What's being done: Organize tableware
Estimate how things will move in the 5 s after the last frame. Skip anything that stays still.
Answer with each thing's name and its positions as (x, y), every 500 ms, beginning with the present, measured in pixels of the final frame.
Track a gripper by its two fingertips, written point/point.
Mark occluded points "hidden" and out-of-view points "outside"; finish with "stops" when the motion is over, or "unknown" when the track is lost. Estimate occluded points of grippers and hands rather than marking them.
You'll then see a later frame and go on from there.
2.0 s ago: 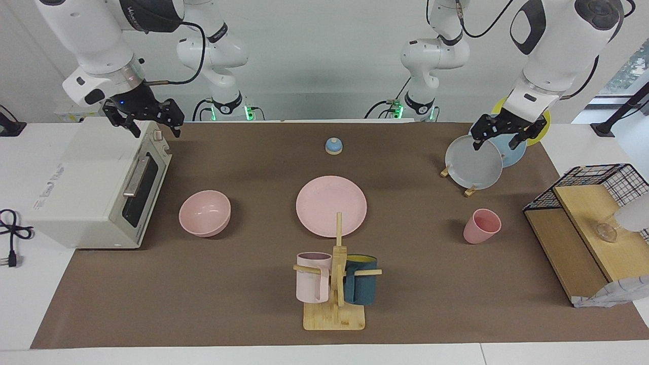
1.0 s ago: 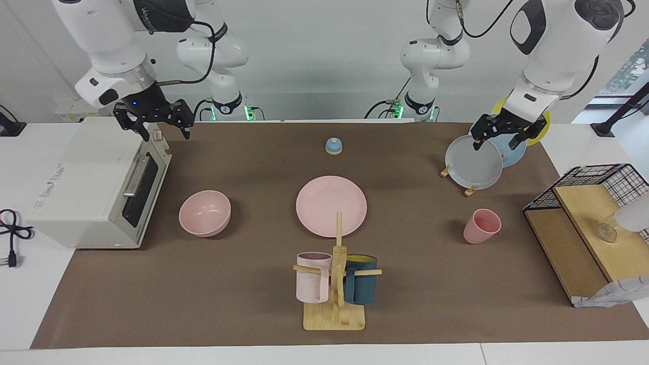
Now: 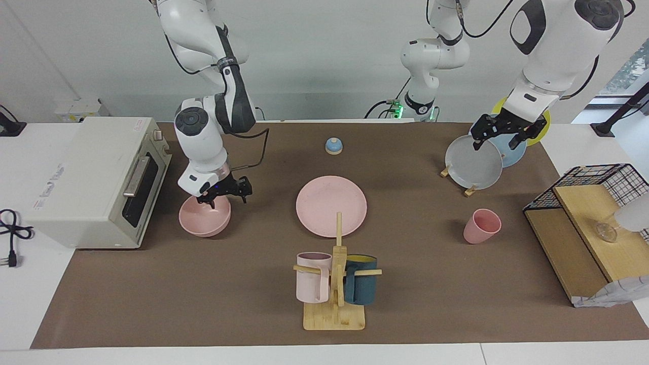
pink bowl: (205, 215) (204, 214) (211, 209) (256, 195) (314, 194) (339, 198) (334, 199) (330, 199) stops
robot's left gripper: (478, 148)/(511, 147) (478, 148)/(511, 147) (478, 148)/(511, 147) (478, 148)/(511, 147) (478, 148)/(511, 147) (478, 148)/(511, 147) (478, 148)/(511, 147) (478, 148)/(511, 147) (478, 148)/(511, 147) (481, 143)/(514, 142) (452, 150)/(483, 148)
robot's right gripper: (215, 207)/(244, 202) (220, 208)/(237, 205) (226, 208)/(228, 207) (266, 193)/(267, 193) (344, 199)/(345, 199) (356, 199)/(358, 199) (351, 202)/(357, 202) (297, 185)/(330, 186) (192, 164)/(231, 164) (161, 160)/(196, 161) (146, 161)/(181, 164)

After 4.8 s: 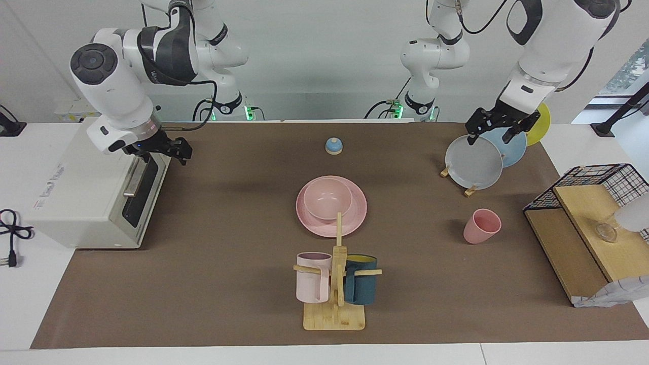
pink cup: (482, 226) (482, 226) (482, 226) (482, 226) (482, 226) (486, 223) (409, 180) (353, 178) (330, 187) (329, 195) (327, 196)
robot's left gripper: (465, 144)/(498, 142) (454, 183)/(485, 179) (469, 215)/(497, 210) (464, 228)/(490, 222) (463, 230)/(477, 228) (476, 223)/(478, 223) (396, 182)/(398, 181) (319, 175)/(321, 175) (316, 192)/(317, 192) (318, 200)/(319, 200) (314, 204)/(328, 199)
robot's right gripper: (148, 161)/(183, 164) (139, 156)/(175, 158) (139, 155)/(175, 157) (139, 154)/(175, 156) (139, 154)/(174, 156) (137, 154)/(173, 156) (133, 148)/(170, 150) stops

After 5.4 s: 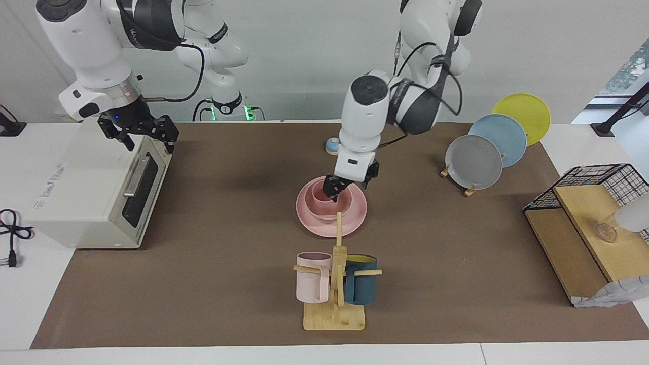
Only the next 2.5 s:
robot's left gripper: (336, 201)/(363, 189) (452, 155)/(483, 146) (471, 142)/(503, 137) (467, 137)/(499, 133) (474, 139)/(507, 136) (473, 138)/(505, 135)

